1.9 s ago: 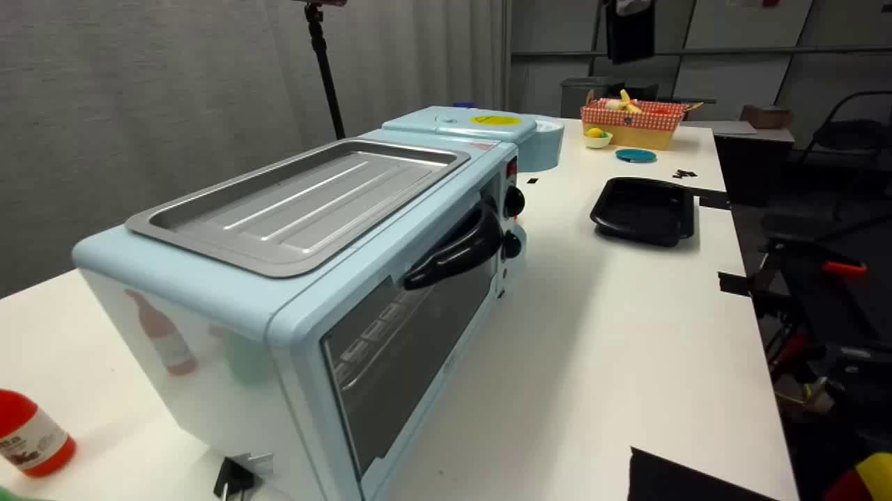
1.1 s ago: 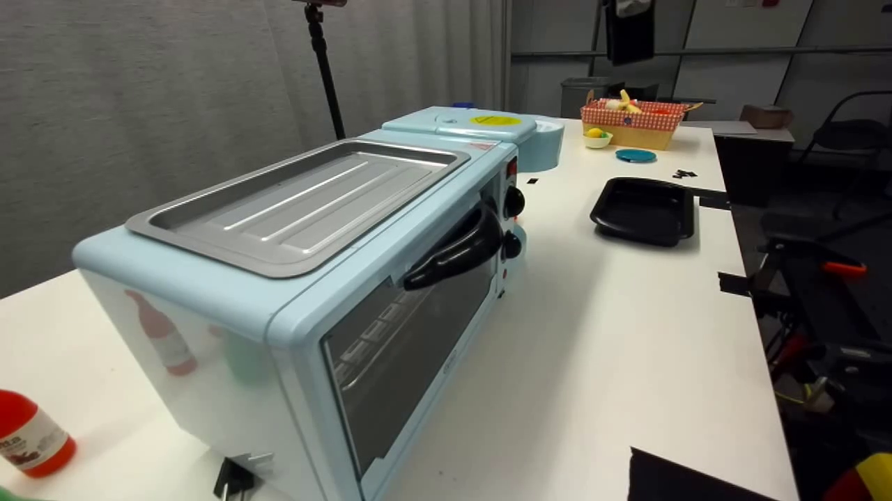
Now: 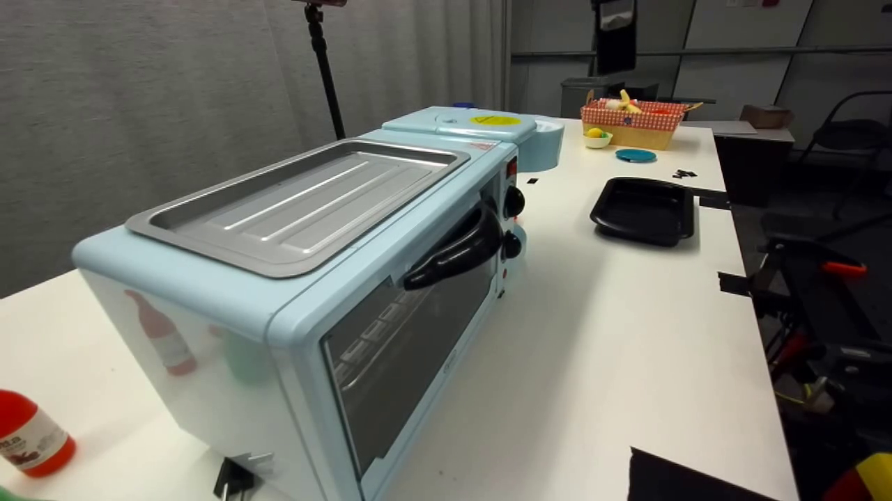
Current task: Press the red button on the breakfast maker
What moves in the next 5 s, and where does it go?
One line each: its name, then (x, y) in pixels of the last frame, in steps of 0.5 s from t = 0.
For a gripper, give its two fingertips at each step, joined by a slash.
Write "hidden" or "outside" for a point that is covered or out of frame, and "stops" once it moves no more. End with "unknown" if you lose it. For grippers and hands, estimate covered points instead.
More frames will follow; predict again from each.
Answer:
gripper: (609, 61)/(613, 75) (586, 94)/(582, 119) (590, 130)/(587, 161) (586, 170)/(585, 194) (568, 167)/(568, 168) (551, 154)/(551, 154) (554, 167)/(554, 167) (544, 172)/(543, 172) (531, 180)/(531, 181) stops

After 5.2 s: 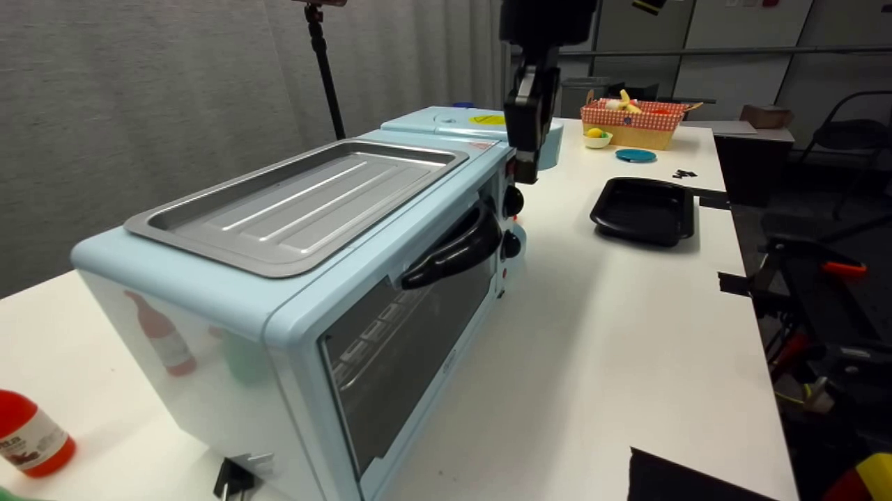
light blue breakfast maker: (322, 289) (320, 289) (316, 289) (310, 289) (302, 289) (291, 290) stops
gripper: (524, 181)/(524, 181) (520, 182)/(520, 182) (515, 181)/(515, 182) (511, 177)/(511, 177) (501, 165)/(501, 165) (478, 165)/(477, 165) (465, 173)/(465, 174) (455, 136)/(455, 137) (457, 71)/(455, 75) (484, 13)/(464, 41) outside/(489, 7)

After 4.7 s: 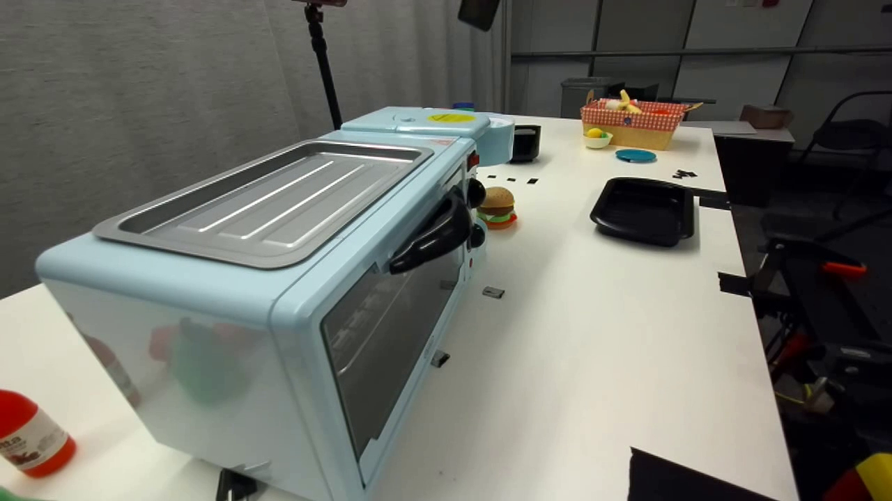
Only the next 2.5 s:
gripper: outside/(473, 21) outside/(498, 4) stops

